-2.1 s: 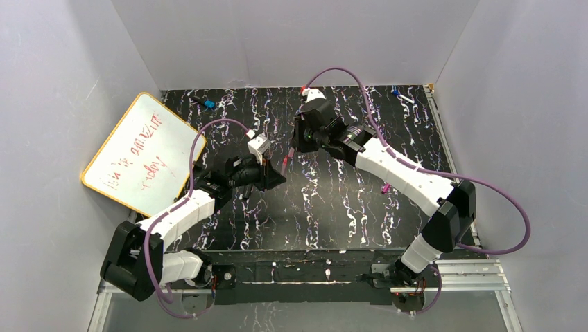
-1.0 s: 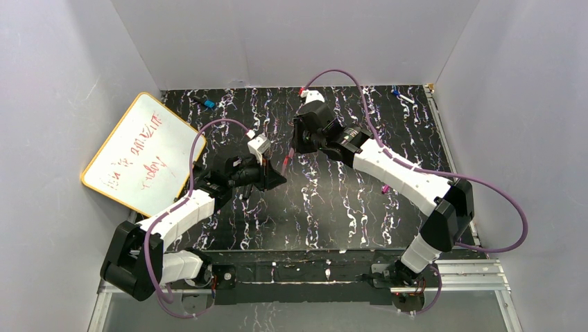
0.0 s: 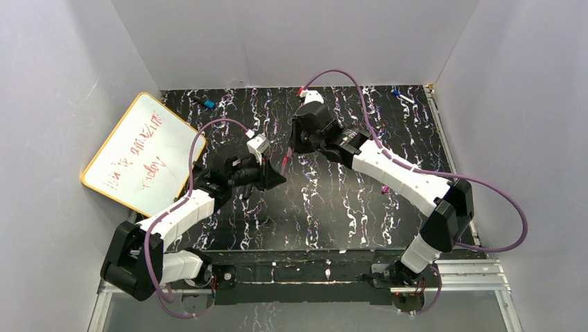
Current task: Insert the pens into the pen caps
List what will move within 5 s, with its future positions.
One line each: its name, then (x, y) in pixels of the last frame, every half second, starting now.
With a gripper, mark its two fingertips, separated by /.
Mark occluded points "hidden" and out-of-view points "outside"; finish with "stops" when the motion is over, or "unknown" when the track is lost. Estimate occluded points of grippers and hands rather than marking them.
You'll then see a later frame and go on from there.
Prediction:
robot's left gripper: (285, 178)/(286, 179) (285, 178)/(286, 179) (285, 178)/(286, 179) (284, 181)/(285, 181) (284, 175)/(285, 175) (291, 173)/(292, 174) (294, 173)/(294, 174) (294, 174)/(294, 174) (294, 173)/(294, 174) (295, 172)/(295, 173) (292, 163)/(292, 164)
robot's right gripper: (289, 143)/(293, 142) (288, 140)/(291, 140) (286, 150)/(289, 150) (284, 154)/(288, 154) (273, 139)/(301, 134) (285, 137)/(296, 128) (284, 148)/(291, 138) (280, 152)/(287, 143) (279, 152)/(284, 147) (281, 148)/(282, 147) (281, 141)/(282, 141)

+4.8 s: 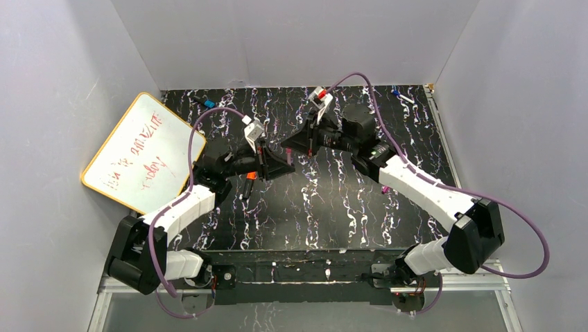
red pen: (289, 159) (286, 156) (285, 158) (284, 160) (284, 158) (284, 154) hidden hidden hidden (263, 182) (254, 189)
translucent pen cap: (288, 150) (286, 148) (284, 150) (284, 153) (284, 151) (283, 148) hidden hidden hidden (270, 168) hidden
robot's left gripper: (294, 166)/(295, 167) (292, 163)/(292, 164) (289, 164)/(290, 164) (288, 167)/(289, 168) (288, 163)/(288, 164) (288, 155)/(288, 156) (286, 150)/(287, 150) (277, 168)/(278, 169) (267, 166)/(268, 166) (264, 177)/(266, 178) (256, 185)/(257, 185)
robot's right gripper: (282, 143)/(283, 142) (279, 142)/(280, 141) (277, 144)/(278, 143) (278, 149)/(278, 148) (278, 148)/(279, 147) (278, 144)/(279, 143) (277, 147)/(277, 146) (272, 165)/(283, 157) (302, 139)/(319, 135) (321, 138)/(341, 135) (325, 144)/(347, 140)

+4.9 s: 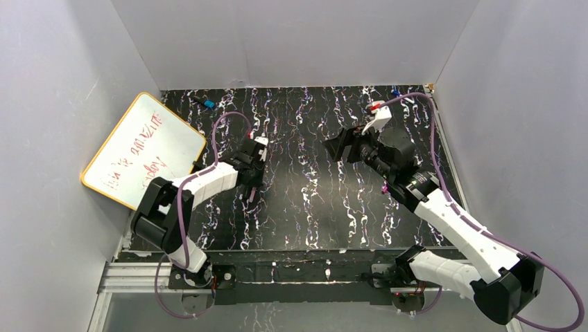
white pen: hidden hidden hidden hidden (393, 162) (393, 162) (393, 162) (395, 164) (394, 166) (394, 160) (362, 149)
robot's left gripper: (257, 182)/(258, 182) (256, 183)/(259, 184) (254, 178)/(261, 179) (257, 154)/(269, 157) (252, 157)/(272, 161) (251, 157)/(271, 162) (250, 157)/(271, 162) (250, 157)/(271, 162) (249, 158)/(270, 162) (255, 161)/(274, 164) (281, 157)/(293, 159)
robot's right gripper: (324, 140)/(345, 137) (328, 146)/(352, 142) (346, 156)/(372, 162) (379, 166)/(400, 182) (388, 154)/(399, 157) (391, 151)/(401, 153) (389, 151)/(396, 153) (393, 154)/(398, 155) (395, 156)/(397, 156) (396, 142)/(398, 143) (351, 134)/(353, 135)

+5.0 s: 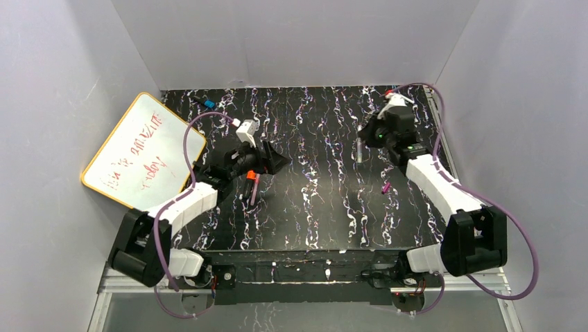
white pen: (359, 149) (323, 152) (298, 151) hidden (292, 159) (279, 159) (270, 162) stops
robot's left gripper: (276, 158)/(289, 159) (293, 158)/(304, 161) (301, 159)/(310, 162) (308, 163)/(308, 163) (306, 170)/(307, 170) (279, 170)/(280, 170) (269, 176)/(270, 176) stops
robot's right gripper: (360, 132)/(362, 133) (319, 135)/(321, 135) (295, 144)/(297, 143) (294, 142)/(296, 141) (310, 128)/(339, 128) (390, 163)/(407, 176) (384, 184)/(394, 191) (388, 180)/(396, 185) (388, 180)/(394, 184) stops

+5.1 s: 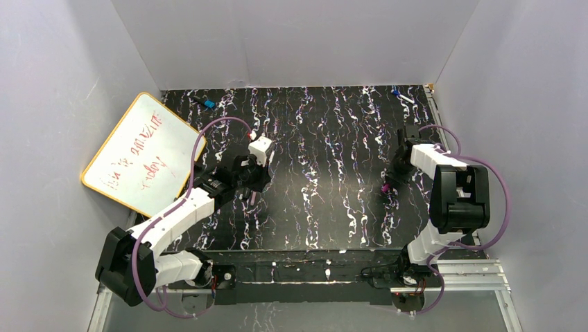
white pen: (269, 164) (272, 166) (288, 173) (300, 178) (303, 172) (303, 172) (304, 171) (304, 170) (304, 170) (299, 164) (301, 162)
magenta pen cap: (386, 188) (381, 182) (346, 141) (315, 136) (303, 145) stops
robot's left gripper: (270, 178)/(271, 178) (273, 179)/(274, 180) (294, 189)/(295, 190) (306, 197)/(307, 197) (311, 190)/(311, 191) (312, 188)/(312, 189) (312, 188)/(312, 188) (312, 188)/(312, 188) (312, 188)/(312, 188) (310, 184)/(310, 185) (309, 177)/(309, 177)
robot's right gripper: (388, 183)/(390, 184) (384, 176)/(385, 176) (346, 131)/(346, 131) (314, 126)/(315, 126) (302, 135)/(303, 135) (305, 133)/(306, 133) (306, 134)/(306, 133) (306, 133)/(307, 133) (306, 136)/(307, 136) stops

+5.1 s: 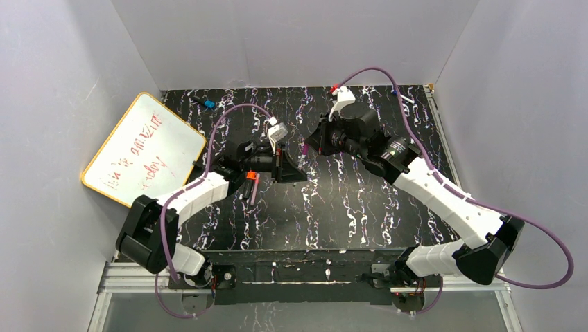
white pen: (301, 161) (297, 163) (292, 152) (291, 154) (291, 156) stops
magenta pen cap: (306, 149) (302, 151) (295, 139) (293, 141) (295, 140) (295, 143) stops
robot's left gripper: (307, 176)/(307, 177) (303, 177)/(303, 178) (298, 168)/(298, 168) (297, 171)/(297, 171) stops
robot's right gripper: (306, 141)/(307, 141) (301, 147)/(306, 146) (293, 171)/(314, 162) (290, 156)/(311, 147) (291, 137)/(308, 132) (290, 134)/(304, 129) (285, 137)/(297, 132) (287, 133)/(295, 130) (287, 132)/(295, 129) (288, 133)/(291, 132) (288, 137)/(290, 136)

